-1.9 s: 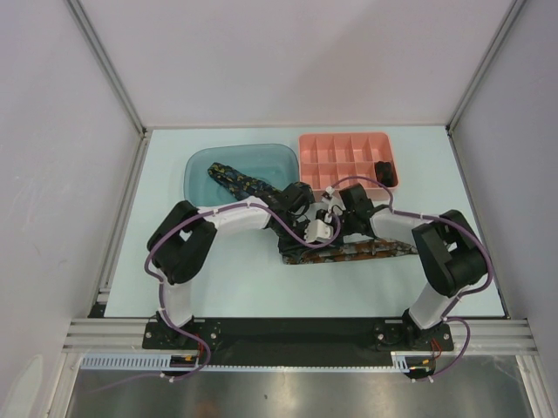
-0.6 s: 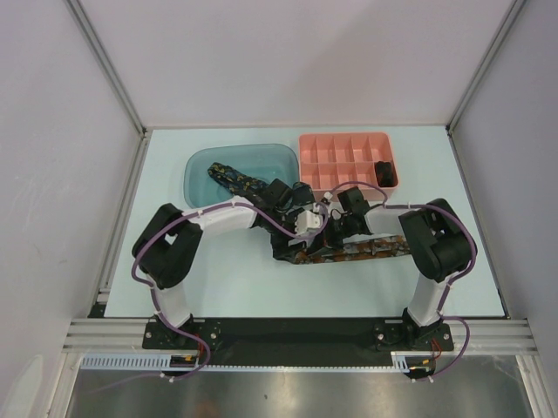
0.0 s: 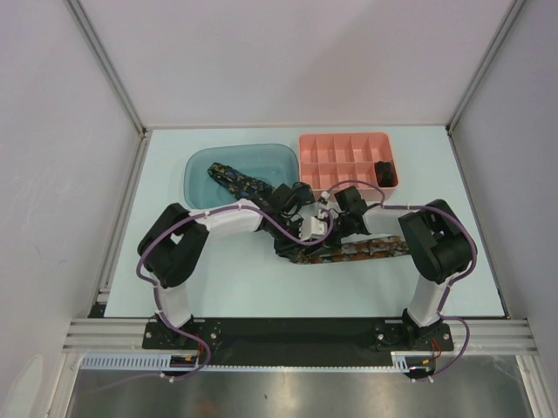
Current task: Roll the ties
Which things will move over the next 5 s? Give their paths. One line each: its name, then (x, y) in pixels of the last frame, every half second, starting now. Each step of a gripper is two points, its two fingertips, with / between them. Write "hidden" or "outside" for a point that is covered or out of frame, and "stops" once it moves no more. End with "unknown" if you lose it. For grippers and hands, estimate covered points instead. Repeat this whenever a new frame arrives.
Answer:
robot's left gripper: (297, 252)/(296, 259) (302, 252)/(302, 261) (305, 254)/(304, 261) (305, 254)/(304, 261) (304, 252)/(303, 264) (299, 238)/(301, 261) (311, 244)/(313, 266) (300, 253)/(301, 261) (292, 247)/(293, 265) (300, 249)/(301, 257) (305, 251)/(305, 259)
robot's right gripper: (307, 255)/(307, 255) (303, 258)/(303, 258) (310, 252)/(314, 253) (305, 251)/(311, 255) (305, 253)/(305, 253) (318, 256)/(318, 256) (320, 256)/(320, 256) (309, 257)/(309, 257) (306, 257)/(306, 257) (307, 257)/(307, 257) (311, 255)/(314, 256)

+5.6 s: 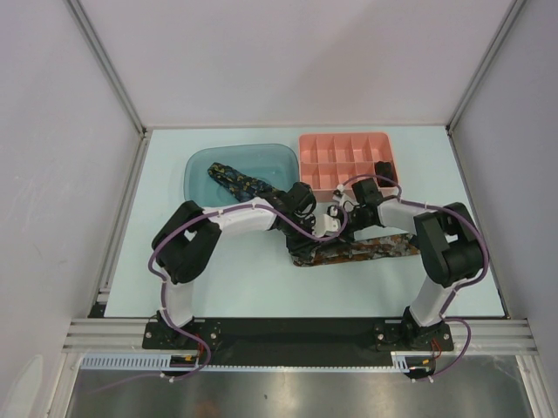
orange floral tie: (355, 252) (355, 252) (364, 250) (364, 250) (365, 250) (366, 250) (369, 250) (372, 249) (363, 250) (354, 250) (350, 252)
robot's left gripper: (307, 252)/(307, 259) (307, 249)/(308, 263) (301, 244)/(305, 266) (316, 249)/(319, 259) (316, 252)/(316, 259) (315, 251)/(315, 259) (310, 246)/(311, 268) (313, 231)/(318, 258) (301, 214)/(305, 245) (302, 242)/(304, 269) (312, 251)/(312, 261)
robot's right gripper: (315, 245)/(320, 249) (314, 249)/(314, 249) (325, 250)/(325, 250) (326, 251)/(326, 251) (329, 244)/(335, 248) (321, 249)/(327, 253) (328, 253)/(328, 253) (344, 255)/(344, 255) (332, 258)/(332, 258) (319, 259)/(319, 259) (315, 258)/(315, 258)

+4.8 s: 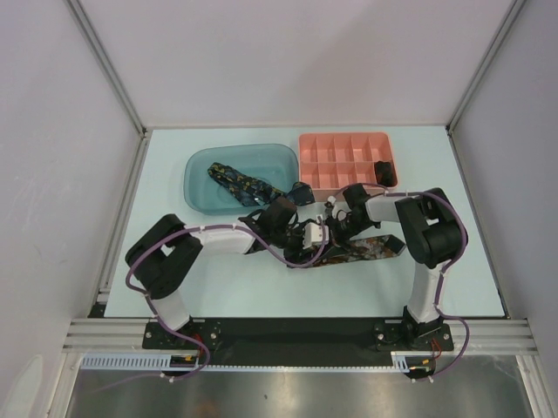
robot's left gripper: (312, 246)/(312, 265) (307, 252)/(306, 261) (305, 252)/(304, 261) (302, 246)/(302, 265) (305, 235)/(308, 260) (319, 248)/(320, 263) (317, 250)/(318, 260) (318, 250)/(318, 260) (313, 244)/(315, 267) (332, 242)/(333, 264) (328, 249)/(328, 260)
robot's right gripper: (317, 259)/(317, 259) (311, 257)/(313, 258) (309, 253)/(316, 256) (313, 255)/(313, 255) (324, 257)/(324, 257) (324, 258)/(324, 258) (334, 244)/(340, 247) (325, 248)/(329, 251) (339, 253)/(339, 253) (339, 255)/(339, 255) (330, 253)/(334, 254)

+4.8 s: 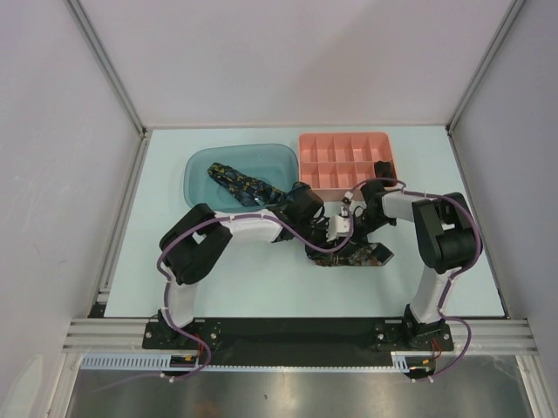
robot's left gripper: (332, 249)/(332, 260) (326, 250)/(326, 261) (324, 247)/(325, 265) (323, 241)/(325, 267) (338, 239)/(340, 265) (342, 243)/(344, 263) (343, 251)/(344, 262) (343, 252)/(343, 264) (343, 253)/(342, 264) (343, 253)/(342, 264) (334, 252)/(334, 263)
robot's right gripper: (333, 255)/(333, 255) (331, 243)/(338, 246) (329, 252)/(329, 252) (340, 254)/(340, 254) (350, 255)/(350, 255) (346, 256)/(346, 256) (343, 256)/(343, 256) (350, 248)/(357, 251) (349, 247)/(355, 250) (346, 246)/(352, 251) (337, 248)/(343, 252)

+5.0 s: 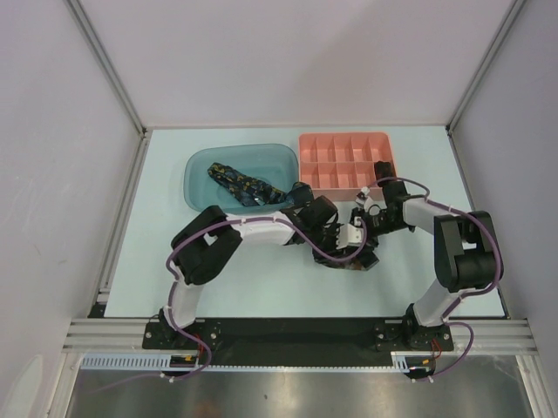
orange floral tie: (351, 257) (343, 256) (343, 256) (346, 256) (348, 256) (348, 256) (348, 256) (345, 256) (345, 256) (341, 255) (338, 255)
robot's left gripper: (334, 252)/(334, 263) (326, 251)/(328, 262) (326, 250)/(328, 264) (322, 243)/(326, 269) (340, 236)/(343, 262) (340, 251)/(341, 260) (340, 251)/(340, 260) (338, 251)/(339, 260) stops
robot's right gripper: (337, 248)/(343, 252) (329, 247)/(333, 249) (332, 250)/(332, 250) (346, 252)/(346, 252) (350, 252)/(350, 252) (350, 250)/(357, 252) (356, 251)/(377, 266) (341, 249)/(359, 262) (351, 243)/(371, 252) (339, 241)/(356, 253) (335, 243)/(350, 254)

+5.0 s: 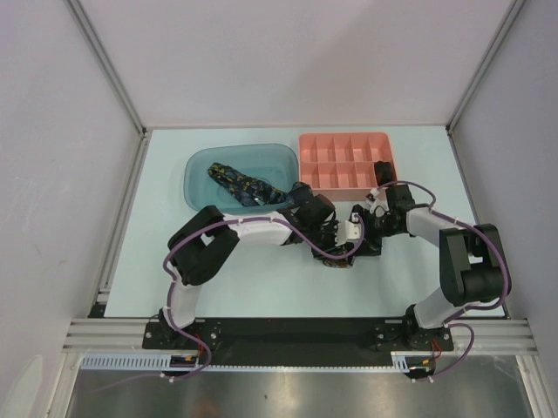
orange floral tie: (337, 255) (337, 255) (337, 252) (338, 246) (347, 221) (370, 165) (375, 169) (366, 170) (366, 172) stops
robot's left gripper: (335, 251)/(335, 260) (335, 251)/(335, 260) (334, 251)/(334, 260) (329, 245)/(332, 270) (310, 225)/(315, 251) (297, 224)/(304, 251) (288, 231)/(296, 257) (286, 231)/(294, 257) (282, 230)/(291, 257) stops
robot's right gripper: (335, 243)/(350, 253) (333, 245)/(345, 253) (337, 250)/(338, 250) (339, 249)/(339, 249) (352, 221)/(353, 221) (383, 165)/(383, 165) (377, 158)/(378, 158) (371, 168)/(372, 168) (370, 169)/(370, 169) (368, 171)/(369, 171) (366, 177)/(368, 177)

